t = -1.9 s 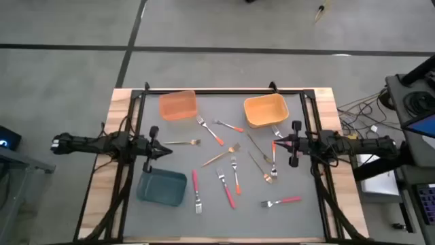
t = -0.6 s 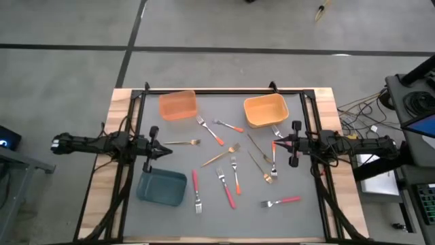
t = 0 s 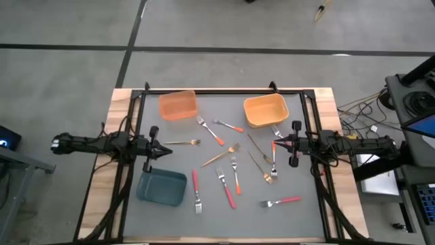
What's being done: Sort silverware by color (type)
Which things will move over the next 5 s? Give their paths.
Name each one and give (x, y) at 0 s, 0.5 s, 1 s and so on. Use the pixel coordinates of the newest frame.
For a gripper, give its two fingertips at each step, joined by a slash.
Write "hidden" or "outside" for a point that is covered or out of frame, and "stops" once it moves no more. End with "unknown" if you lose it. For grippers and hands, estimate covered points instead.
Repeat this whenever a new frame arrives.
robot's left gripper: (173, 152)/(173, 152) (173, 152)/(173, 152) (173, 152)/(173, 152) (173, 152)/(173, 152) (173, 152)/(173, 152) (156, 137)/(156, 137) (154, 127)/(154, 127) (173, 112)/(173, 112) (179, 116)/(179, 116) stops
robot's right gripper: (271, 145)/(271, 144) (271, 145)/(271, 144) (271, 145)/(271, 144) (271, 145)/(271, 144) (271, 145)/(271, 144) (277, 133)/(277, 133) (273, 122)/(274, 121) (272, 123)/(272, 123) (264, 124)/(264, 124) (252, 123)/(252, 123) (252, 141)/(253, 140)

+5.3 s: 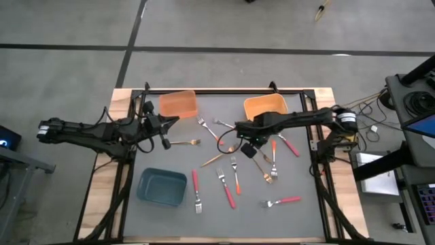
gold fork: (261, 150) (261, 150) (260, 150) (259, 150) (258, 149) (255, 142) (251, 129) (256, 109) (266, 107) (272, 108) (276, 110)
robot's right gripper: (257, 143)/(257, 143) (256, 149)/(260, 144) (255, 147)/(260, 141) (254, 148)/(258, 142) (254, 147)/(254, 146) (251, 141)/(251, 141) (246, 122)/(246, 122) (250, 100)/(251, 100) (262, 96)/(262, 96) (271, 98)/(271, 98) (275, 100)/(275, 100)

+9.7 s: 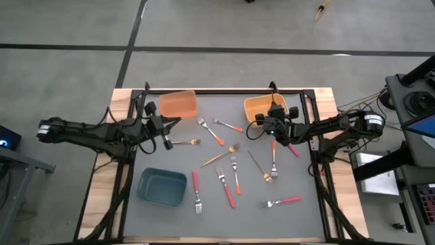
gold fork: (275, 112) (272, 108) (271, 106) (270, 106) (269, 108) (268, 110) (267, 109) stops
robot's right gripper: (272, 103)/(272, 103) (270, 100)/(270, 100) (266, 98)/(267, 98) (266, 97)/(266, 97) (266, 100)/(266, 99) (265, 104)/(265, 104) stops

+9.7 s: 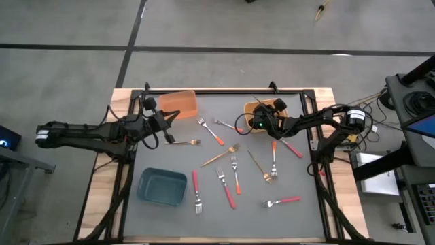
robot's left gripper: (180, 111)/(180, 111) (180, 111)/(180, 111) (180, 111)/(180, 111) (180, 111)/(180, 111) (180, 111)/(180, 111) (180, 111)/(180, 111) (180, 111)/(180, 111) (180, 111)/(180, 111) (186, 117)/(186, 117) (195, 123)/(195, 123) (199, 125)/(199, 125)
robot's right gripper: (262, 105)/(262, 104) (261, 105)/(262, 105) (261, 106)/(262, 105) (260, 106)/(262, 105) (259, 105)/(261, 104) (253, 100)/(255, 99) (247, 106)/(249, 104) (254, 116)/(256, 114) (256, 124)/(258, 122) (255, 130)/(256, 128) (255, 130)/(256, 128)

